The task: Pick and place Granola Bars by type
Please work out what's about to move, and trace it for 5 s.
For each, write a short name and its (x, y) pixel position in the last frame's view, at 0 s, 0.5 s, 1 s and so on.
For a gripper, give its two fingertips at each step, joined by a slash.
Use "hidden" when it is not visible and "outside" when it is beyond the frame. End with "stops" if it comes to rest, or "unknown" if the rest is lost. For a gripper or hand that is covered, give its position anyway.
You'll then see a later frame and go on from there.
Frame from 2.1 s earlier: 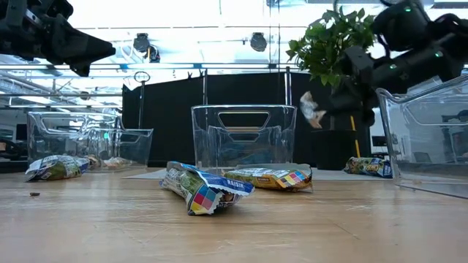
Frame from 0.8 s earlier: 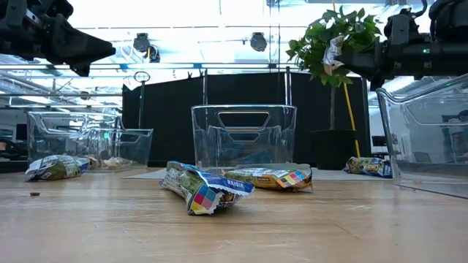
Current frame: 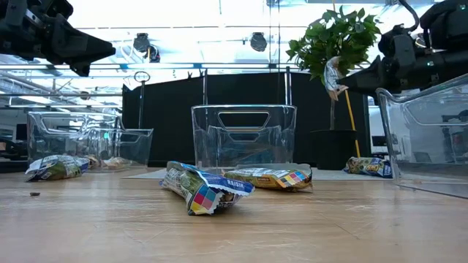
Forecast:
light blue and white granola bar: (334, 78) (316, 68) (285, 54) (260, 43) (237, 35) (228, 29) (234, 12) (242, 4) stops
robot's left gripper: (115, 51)/(112, 47) (115, 48)/(112, 45) (116, 34)/(113, 30) (117, 35)/(114, 31) (125, 22)/(122, 17) (157, 11)/outside outside (224, 7)/outside outside outside outside
robot's right gripper: (333, 82)/(333, 82) (314, 72)/(314, 72) (280, 58)/(280, 58) (258, 49)/(258, 49) (236, 43)/(236, 43) (229, 38)/(229, 38) (235, 10)/(235, 10) outside stops

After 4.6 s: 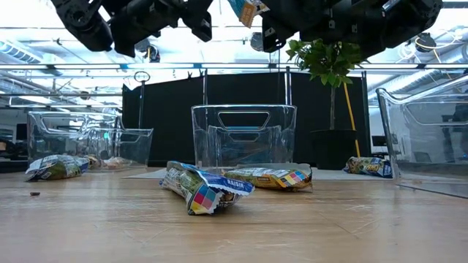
light blue and white granola bar: (244, 3) (243, 4) (243, 4) (243, 4) (242, 4) (238, 4) (209, 21) (181, 38) (153, 54) (132, 66) (122, 72)
robot's left gripper: outside outside outside outside outside outside outside (189, 12)/(187, 10) (159, 32)/(158, 31) (139, 45)/(139, 44) (129, 54)/(129, 53)
robot's right gripper: outside outside (242, 1)/(242, 1) (242, 1)/(242, 1) (242, 0)/(242, 0) (241, 1)/(240, 3) (234, 15)/(233, 16) (250, 17)/(250, 17) (299, 45)/(299, 45) (316, 65)/(316, 65) (329, 66)/(329, 66)

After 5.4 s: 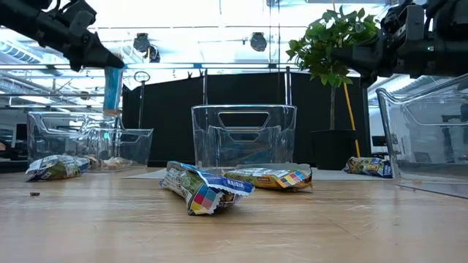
light blue and white granola bar: (113, 83) (102, 102) (92, 130) (87, 141) (86, 142) (94, 153) (99, 160) stops
robot's left gripper: (123, 68)/(123, 67) (112, 86)/(113, 85) (104, 118)/(105, 118) (106, 126)/(108, 126) (102, 129)/(105, 127) (107, 125)/(112, 122) (112, 118)/(126, 111) (151, 59)/(146, 42) (141, 55)/(137, 39) (126, 63)/(126, 49) (116, 69)/(119, 57)

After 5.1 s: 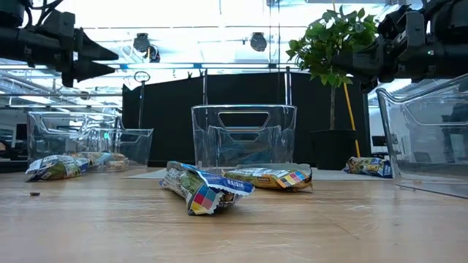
yellow and green granola bar: (268, 178) (268, 178) (268, 178) (268, 178) (268, 178) (268, 178) (268, 178) (268, 178) (268, 178) (261, 176) (250, 178)
robot's left gripper: (115, 70)/(118, 57) (113, 78)/(118, 67) (122, 88)/(125, 78) (125, 90)/(123, 78) (126, 87)/(121, 75) stops
robot's right gripper: (330, 74)/(330, 74) (330, 74)/(330, 74) (330, 74)/(330, 74) (331, 72)/(331, 73) (331, 68)/(331, 68) (304, 21)/(304, 21) (237, 15)/(237, 16) (240, 115)/(240, 116) (270, 143)/(272, 146) (257, 166)/(268, 178) (260, 172)/(261, 173)

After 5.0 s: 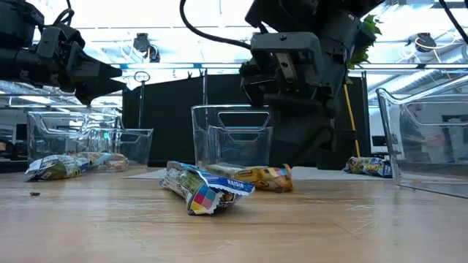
yellow and green granola bar: (250, 178) (214, 155) (197, 162) (180, 168) (170, 172) stops
robot's left gripper: (126, 85)/(121, 73) (126, 85)/(121, 73) (126, 85)/(121, 73) (126, 85)/(121, 73) (127, 81)/(122, 68) (127, 85)/(122, 72) (127, 85)/(122, 73) (127, 87)/(121, 74) (126, 88)/(120, 71) (123, 90)/(114, 71) (132, 81)/(123, 63)
robot's right gripper: (260, 172)/(261, 173) (228, 134)/(228, 134) (206, 67)/(206, 67) (216, 36)/(216, 36) (193, 79)/(193, 83) (172, 128)/(170, 126) (175, 137)/(173, 136) (185, 136)/(185, 136) (206, 145)/(206, 145) outside (326, 23)/(326, 23)

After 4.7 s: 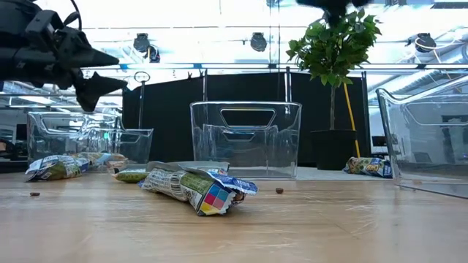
yellow and green granola bar: (170, 172) (170, 172) (170, 172) (170, 172) (170, 172) (170, 172) (170, 172) (167, 159) (163, 142) (159, 100) (142, 23)
robot's left gripper: (127, 83)/(118, 62) (135, 74)/(126, 55) (156, 77)/(150, 63) (145, 113)/(131, 104) (127, 160)/(112, 158) (135, 166)/(121, 161) (145, 170)/(133, 164) (146, 176)/(135, 173) (138, 172)/(137, 172) (133, 108)/(132, 108) (135, 18)/(135, 18)
robot's right gripper: (296, 1)/(296, 1) (332, 39)/(332, 39) (341, 55)/(341, 55) (344, 66)/(344, 66) (344, 64)/(344, 64) stops

